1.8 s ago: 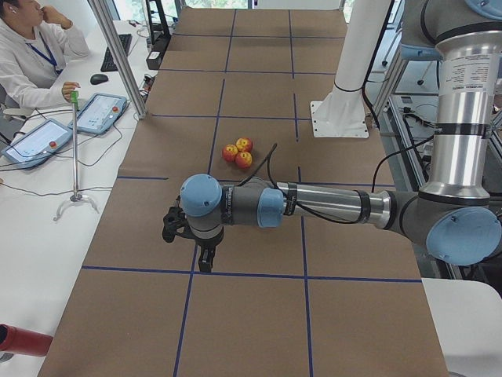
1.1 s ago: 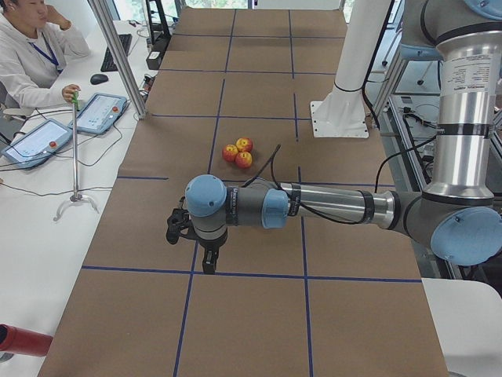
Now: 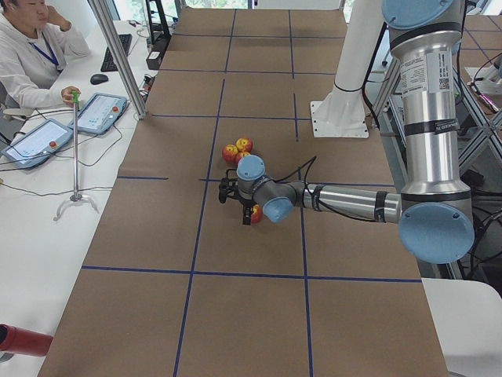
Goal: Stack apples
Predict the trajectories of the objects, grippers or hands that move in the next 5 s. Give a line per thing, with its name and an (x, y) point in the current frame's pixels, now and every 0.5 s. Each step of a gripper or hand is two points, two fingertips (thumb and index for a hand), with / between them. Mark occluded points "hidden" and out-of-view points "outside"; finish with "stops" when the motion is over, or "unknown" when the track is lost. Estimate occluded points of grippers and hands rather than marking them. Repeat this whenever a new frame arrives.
red-yellow apple: (254, 214) (254, 214) (254, 214) (254, 214) (253, 206) (248, 184) (244, 164) (241, 143) stops
robot's left gripper: (247, 221)/(249, 200) (251, 224)/(253, 203) (251, 222)/(253, 201) (250, 223)/(253, 203) (252, 221)/(254, 206) (245, 186)/(245, 171) (237, 152)/(236, 139) (241, 150)/(240, 138) stops

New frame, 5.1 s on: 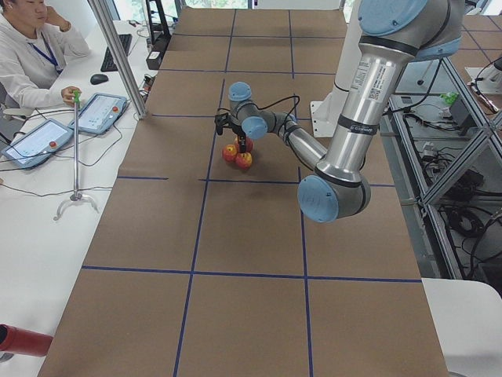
robot's left gripper: (242, 153)/(241, 140) (240, 154)/(239, 142) (241, 154)/(239, 138) (241, 149)/(239, 133) (228, 170)/(229, 151) (217, 227)/(225, 205) (199, 287)/(208, 257) (196, 298)/(203, 266) (212, 282)/(216, 251) (216, 281)/(221, 251) (215, 278)/(220, 248)

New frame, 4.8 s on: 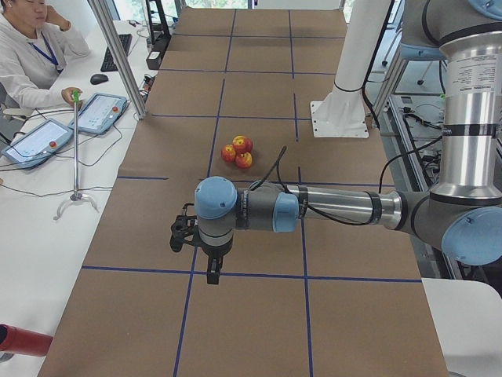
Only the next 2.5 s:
human hand on the left: (45, 19)/(44, 9) (46, 18)/(44, 8) (47, 19)/(45, 11) (46, 24)/(47, 21) (45, 29)/(48, 30) (45, 32)/(49, 35)
robot's left gripper: (215, 278)/(220, 248) (216, 280)/(221, 250) (215, 280)/(220, 250) (213, 278)/(218, 248) (205, 276)/(212, 246) (190, 262)/(199, 234)

